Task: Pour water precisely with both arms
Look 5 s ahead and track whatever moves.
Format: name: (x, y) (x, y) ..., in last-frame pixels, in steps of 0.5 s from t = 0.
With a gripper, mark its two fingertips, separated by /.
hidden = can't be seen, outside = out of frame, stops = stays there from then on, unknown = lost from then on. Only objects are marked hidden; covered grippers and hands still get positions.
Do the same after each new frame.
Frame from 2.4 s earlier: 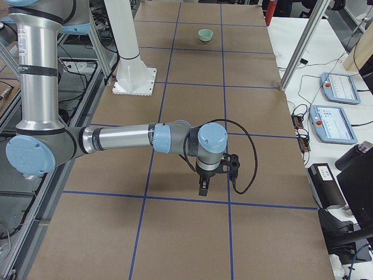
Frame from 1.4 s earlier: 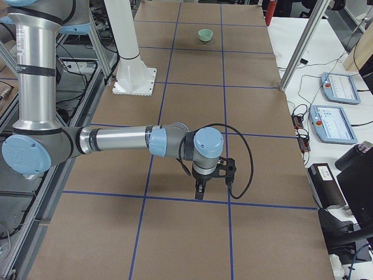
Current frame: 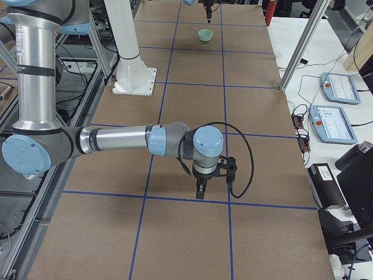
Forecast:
light green bowl: (205, 35) (205, 35) (205, 36) (205, 36) (209, 45) (213, 54) (218, 64) (219, 72) (219, 80) hidden hidden
robot's left gripper: (207, 19)/(208, 23) (204, 27)/(205, 31) (203, 31)/(204, 35) (203, 35)/(203, 35) (207, 30)/(207, 30) (213, 34)/(214, 34) (213, 61)/(214, 61) (215, 73)/(215, 73) (214, 77)/(214, 78) (213, 77)/(215, 79) (215, 67)/(221, 72)
robot's right gripper: (202, 173)/(200, 194) (202, 173)/(200, 194) (203, 173)/(201, 194) (203, 173)/(201, 194) (204, 173)/(201, 194) (204, 173)/(202, 194) (204, 173)/(202, 194) (204, 173)/(201, 194) (203, 173)/(201, 195) (204, 173)/(202, 194) (211, 162)/(211, 183)

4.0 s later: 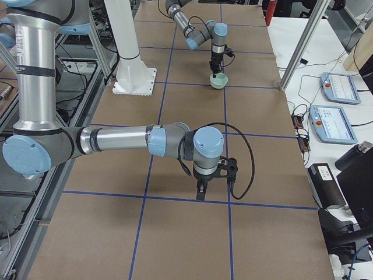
robot's left gripper: (214, 77)/(214, 78) (213, 77)/(215, 79) (215, 67)/(221, 72) (214, 61)/(220, 66) (213, 60)/(219, 65) stops
robot's right gripper: (203, 173)/(201, 195) (204, 172)/(202, 194) (211, 160)/(212, 181) (221, 141)/(223, 159) (204, 132)/(202, 145) (192, 117)/(187, 128) (184, 118)/(178, 129) (180, 126)/(174, 137) (179, 131)/(172, 142) (177, 134)/(170, 145) (178, 134)/(171, 145)

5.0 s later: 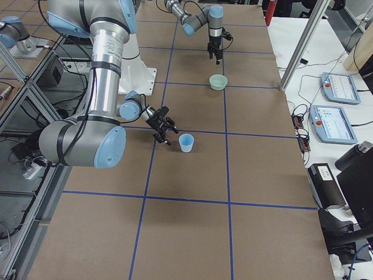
robot's right gripper: (178, 134)/(171, 145) (180, 136)/(174, 147) (184, 138)/(177, 148) (186, 138)/(179, 148) (187, 139)/(180, 149) (189, 141)/(182, 151) (190, 141)/(184, 151) (192, 140)/(185, 150) (193, 141)/(186, 151) (194, 143)/(188, 152) (197, 145)/(192, 152)

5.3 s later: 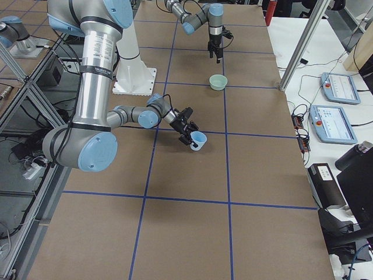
light blue cup: (198, 141) (209, 113) (219, 88) (219, 79) (216, 81) (214, 83) (215, 81) (215, 78) (215, 76) stops
robot's left gripper: (211, 58)/(218, 63) (215, 52)/(221, 57) (218, 44)/(222, 49) (221, 35)/(224, 40) (221, 30)/(223, 35) (221, 30)/(223, 34) (222, 27)/(224, 32) stops
robot's right gripper: (202, 139)/(198, 147) (213, 114)/(212, 123) (219, 85)/(223, 92) (220, 75)/(227, 80) (216, 78)/(223, 82) (212, 83)/(219, 86) (212, 82)/(220, 85) (213, 81)/(221, 82) (213, 77)/(222, 77) (212, 77)/(221, 76) (210, 78)/(219, 76)

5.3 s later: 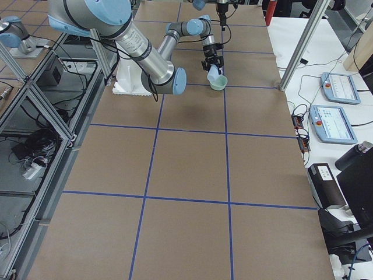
light blue cup: (213, 73) (214, 73) (215, 80) (220, 100) (225, 120) (222, 151) (217, 165) (212, 170) (207, 174) (202, 175) (200, 177)
robot's right gripper: (210, 77)/(219, 75) (211, 76)/(219, 75) (215, 73)/(221, 77) (223, 89)/(224, 97) (229, 118)/(226, 126) (225, 150)/(221, 160) (222, 162)/(217, 173) (215, 171)/(210, 181) (210, 172)/(206, 182) (205, 174)/(200, 183) (203, 175)/(199, 185)

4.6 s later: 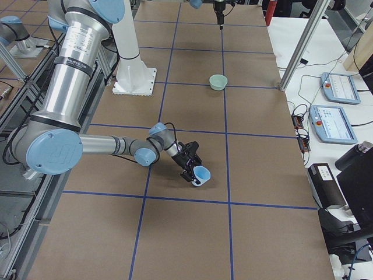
light green bowl: (218, 82) (218, 82) (218, 82) (218, 82) (218, 82) (218, 82) (218, 82) (218, 82) (218, 82) (218, 82) (224, 74)
robot's left gripper: (218, 25)/(220, 30) (218, 25)/(220, 30) (218, 25)/(220, 30) (218, 25)/(220, 30) (219, 26)/(221, 31) (224, 36)/(226, 40) (220, 51)/(224, 56) (216, 65)/(219, 70) (213, 73)/(216, 79) (214, 76)/(216, 80) (219, 74)/(219, 74)
robot's right gripper: (204, 174)/(200, 184) (203, 175)/(199, 185) (205, 173)/(199, 185) (205, 167)/(199, 180) (208, 159)/(205, 172) (220, 157)/(222, 170) (230, 161)/(236, 177) (228, 169)/(235, 188) (225, 171)/(232, 190) stops

